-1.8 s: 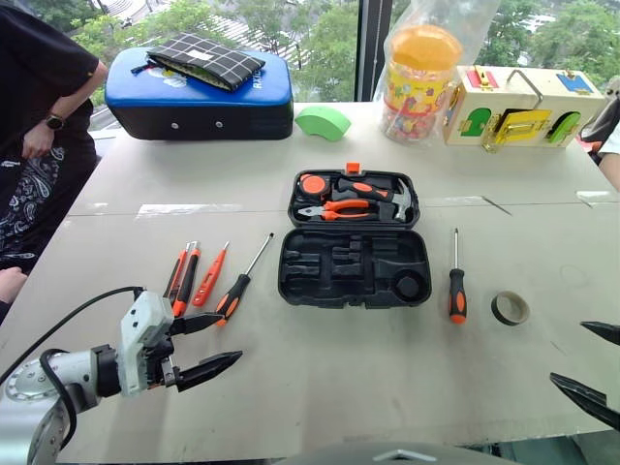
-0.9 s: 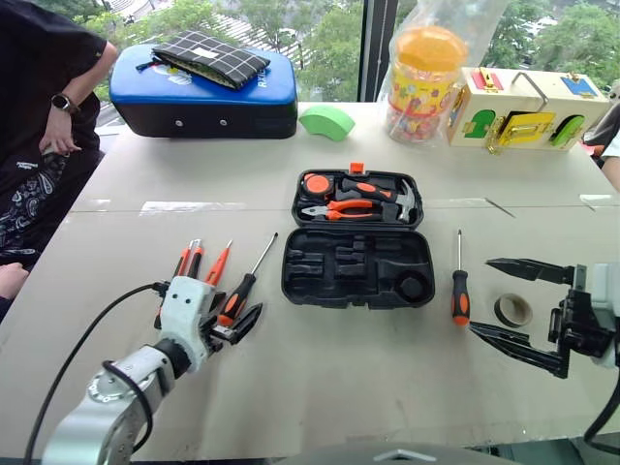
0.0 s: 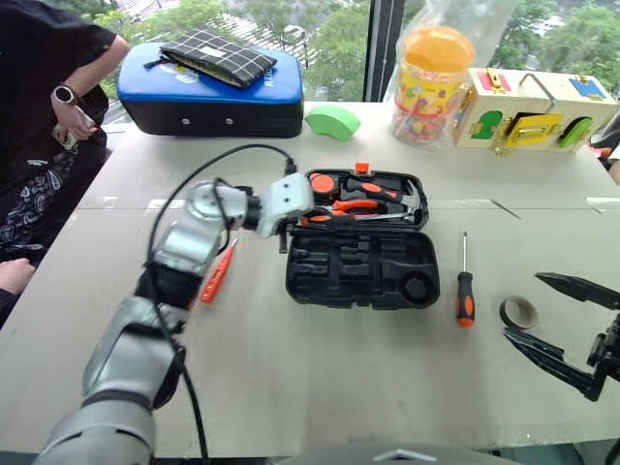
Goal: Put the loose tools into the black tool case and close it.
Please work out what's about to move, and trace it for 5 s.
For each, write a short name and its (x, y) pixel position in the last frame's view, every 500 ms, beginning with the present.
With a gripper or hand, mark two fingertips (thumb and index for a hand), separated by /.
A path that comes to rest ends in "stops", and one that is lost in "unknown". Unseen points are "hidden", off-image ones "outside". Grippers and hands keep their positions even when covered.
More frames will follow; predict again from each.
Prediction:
black and orange screwdriver: (351, 219) (347, 225) (343, 231) (342, 233) (341, 234) (341, 236) (347, 237) (349, 236) (342, 236) stops
black and orange screwdriver: (465, 281) (464, 281) (463, 281) (464, 281) (463, 280) (463, 281) (467, 282) (468, 281) (461, 274) (447, 266) (410, 254)
left gripper: (339, 213)/(343, 220) (331, 210)/(340, 220) (324, 207)/(336, 221) (334, 222)/(340, 231) (345, 226)/(347, 232) (344, 228)/(346, 233) (344, 232)/(346, 237) (349, 233)/(350, 244) (348, 259)/(348, 300) (335, 271)/(337, 323) (297, 273)/(307, 322)
right gripper: (534, 275)/(503, 331) (535, 265)/(503, 322) (537, 256)/(504, 312) (530, 253)/(495, 309) (525, 257)/(488, 313) (522, 259)/(485, 314) (520, 260)/(482, 315) (514, 263)/(477, 309) (487, 281)/(467, 304) (466, 280)/(454, 295) (433, 259)/(425, 274)
human hand with wristwatch on the right: (60, 140)/(95, 131) outside outside (9, 206)/(26, 199) (6, 210)/(24, 203) (6, 213)/(25, 205) (25, 205)/(26, 205) (32, 200)/(15, 208) (22, 208)/(6, 215) (17, 212)/(2, 218) (16, 210)/(1, 216)
human hand on the left: (25, 260)/(35, 267) (23, 260)/(33, 268) (21, 261)/(31, 269) (23, 260)/(33, 268) (22, 262)/(32, 269) (23, 262)/(32, 270) (30, 258)/(39, 266) (27, 257)/(37, 266) (19, 266)/(29, 275) (14, 270)/(24, 279) (13, 270)/(23, 278)

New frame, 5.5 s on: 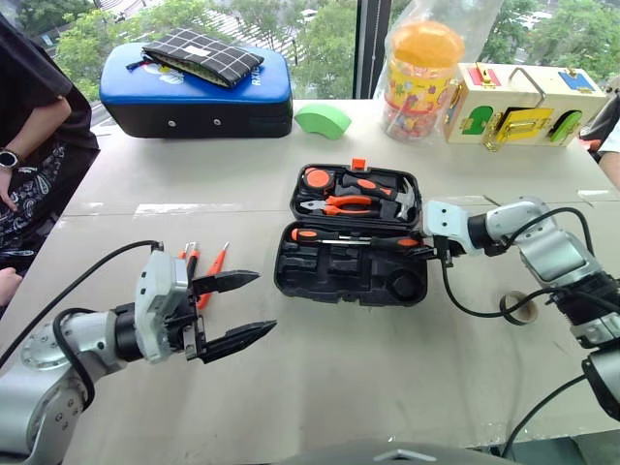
black and orange screwdriver: (372, 242) (366, 249) (362, 251) (363, 252) (366, 253) (366, 253) (371, 252) stops
orange voltage tester pen: (212, 277) (209, 278) (206, 280) (207, 279) (209, 277) (209, 277) (226, 257) (272, 247) (325, 258) stops
left gripper: (260, 275)/(277, 322) (252, 276)/(269, 323) (244, 277)/(263, 320) (190, 265)/(226, 285) (177, 264)/(219, 271) (199, 269)/(232, 271) (227, 249)/(247, 252) (275, 240)/(283, 247) (323, 251)/(327, 260) (325, 242)/(335, 248) (327, 232)/(343, 236)
right gripper: (399, 237)/(397, 254) (396, 232)/(391, 257) (384, 236)/(380, 253) (375, 233)/(372, 250) (377, 244)/(373, 293) (390, 246)/(383, 302) (398, 250)/(393, 307) (416, 255)/(408, 312) (440, 257)/(421, 312) stops
human hand with wristwatch on the right: (15, 209)/(1, 215) (13, 212)/(0, 217) (8, 215)/(0, 220) (13, 216)/(1, 225) (14, 218)/(1, 229) (13, 220)/(1, 230) (20, 215)/(8, 226) stops
human hand on the left: (12, 269)/(21, 278) (10, 271)/(19, 280) (5, 274)/(14, 283) (7, 273)/(16, 282) (9, 270)/(18, 279) (9, 269)/(18, 278) (16, 264)/(26, 272) stops

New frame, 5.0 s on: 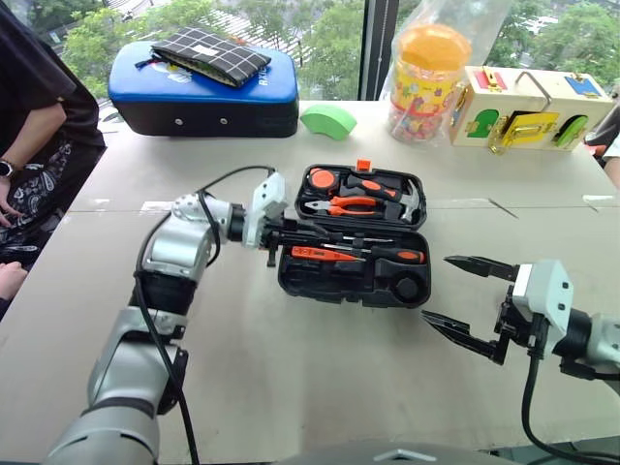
orange and black utility knife: hidden hidden hidden (177, 289) (184, 284) (275, 272) (333, 272) (336, 278) (340, 282) stops
left gripper: (327, 232)/(343, 236) (321, 249)/(324, 253) (309, 251)/(312, 255) (202, 225)/(221, 226) (174, 279)/(214, 276) (269, 264)/(286, 277) (330, 262)/(334, 283) (331, 258)/(335, 280) (331, 273)/(334, 284) (347, 278)/(344, 309) (363, 282)/(355, 334)
right gripper: (444, 259)/(421, 312) (440, 254)/(420, 308) (433, 251)/(415, 305) (412, 246)/(399, 302) (406, 245)/(398, 303) (434, 254)/(420, 310) (455, 265)/(436, 321) (466, 275)/(445, 330) (482, 286)/(460, 339) (505, 300)/(480, 336) (528, 315)/(499, 332)

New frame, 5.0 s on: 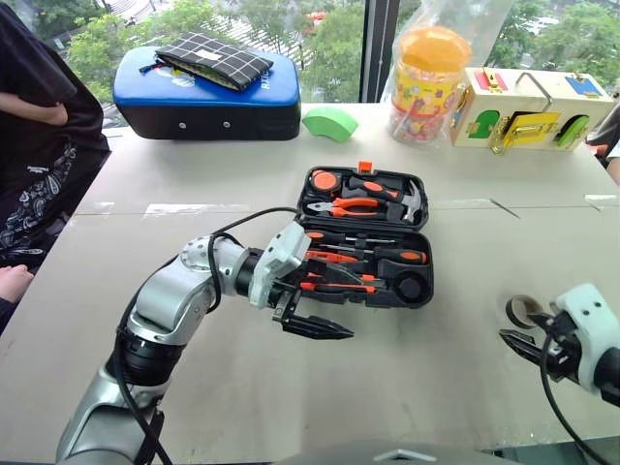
black and orange screwdriver: (347, 238) (349, 239) (344, 239) (343, 238) (342, 238) (340, 238) (335, 237) (335, 240) (336, 243) (337, 246) (342, 251)
black and orange screwdriver: (375, 252) (377, 253) (372, 253) (371, 253) (370, 252) (368, 252) (364, 250) (364, 252) (365, 255) (368, 258) (373, 264)
orange voltage tester pen: (329, 257) (331, 258) (327, 258) (325, 258) (325, 258) (323, 258) (319, 257) (319, 260) (320, 265) (322, 268) (327, 272)
orange and black utility knife: (336, 283) (338, 283) (333, 283) (332, 283) (332, 283) (330, 283) (327, 281) (328, 285) (331, 290) (334, 294) (338, 298)
black tape roll: (524, 312) (527, 313) (446, 280) (419, 277) (412, 284) (407, 286) (401, 283) (402, 285) (405, 287) (409, 290) (414, 299)
left gripper: (363, 282)/(355, 334) (364, 289)/(357, 342) (340, 286)/(343, 338) (320, 273)/(331, 318) (303, 258)/(322, 294) (288, 228)/(308, 250) (299, 198)/(304, 206) (298, 194)/(300, 199) (293, 197)/(295, 203) stops
right gripper: (528, 315)/(499, 332) (521, 308)/(507, 319) (437, 279)/(428, 292) (410, 267)/(400, 285) (401, 260)/(391, 284) (399, 236)/(388, 259) (413, 207)/(411, 214) (412, 200)/(412, 204) (408, 199)/(408, 204) (410, 197)/(410, 202) (427, 202)/(427, 208)
human hand on the left: (23, 266)/(34, 275) (26, 264)/(35, 273) (19, 267)/(29, 276) (16, 269)/(26, 277) (15, 269)/(25, 278) (12, 271)/(22, 280) (6, 277)/(15, 286) (5, 278)/(14, 287) (5, 278)/(14, 287) (5, 277)/(14, 286) (10, 272)/(19, 281)

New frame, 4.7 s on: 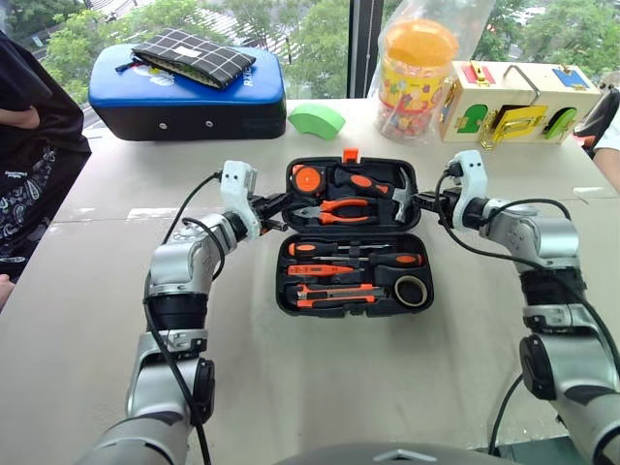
black tool case: (354, 239) (363, 240) (359, 277) (359, 280) (357, 277) (354, 273) (351, 259) (349, 242) stops
black tape roll: (411, 292) (416, 303) hidden hidden hidden hidden hidden hidden hidden hidden hidden
left gripper: (290, 195)/(292, 200) (291, 196)/(293, 201) (233, 259)/(240, 270) (281, 278)/(283, 283) (293, 287)/(295, 292) (300, 295)/(302, 300) (306, 296)/(307, 300) (321, 278)/(322, 283) (336, 262)/(337, 266) stops
right gripper: (413, 197)/(413, 201) (437, 206)/(436, 212) (474, 327)/(467, 337) (426, 338)/(424, 344) (420, 320)/(418, 325) (409, 316)/(407, 320) (402, 288)/(400, 293) (406, 256)/(404, 261) (390, 266)/(389, 270) (367, 264)/(365, 268) (372, 258)/(370, 263)

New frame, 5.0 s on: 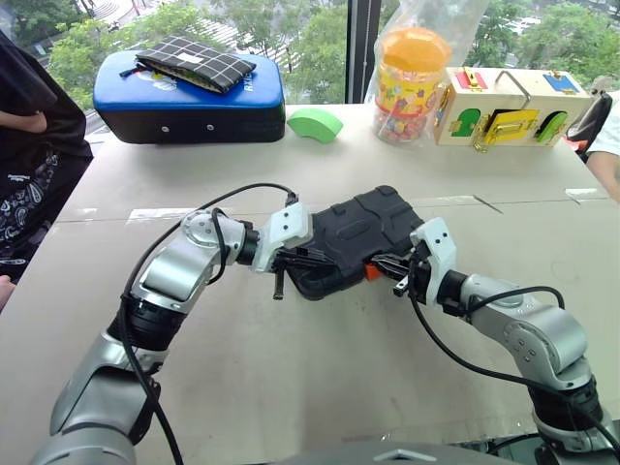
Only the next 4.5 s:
left gripper: (335, 262)/(336, 266) (336, 262)/(337, 266) (337, 262)/(338, 266) (338, 262)/(339, 266) (338, 262)/(339, 266) (340, 262)/(341, 266) (340, 261)/(341, 265) (343, 258)/(344, 263) (314, 270)/(321, 286) (263, 290)/(280, 324)
right gripper: (372, 258)/(370, 263) (378, 270)/(377, 275) (381, 274)/(380, 279) (383, 276)/(382, 281) (380, 276)/(378, 281) (376, 277)/(374, 282) (376, 276)/(374, 281) (377, 239)/(374, 244) (429, 225)/(415, 245) (505, 274)/(479, 317)

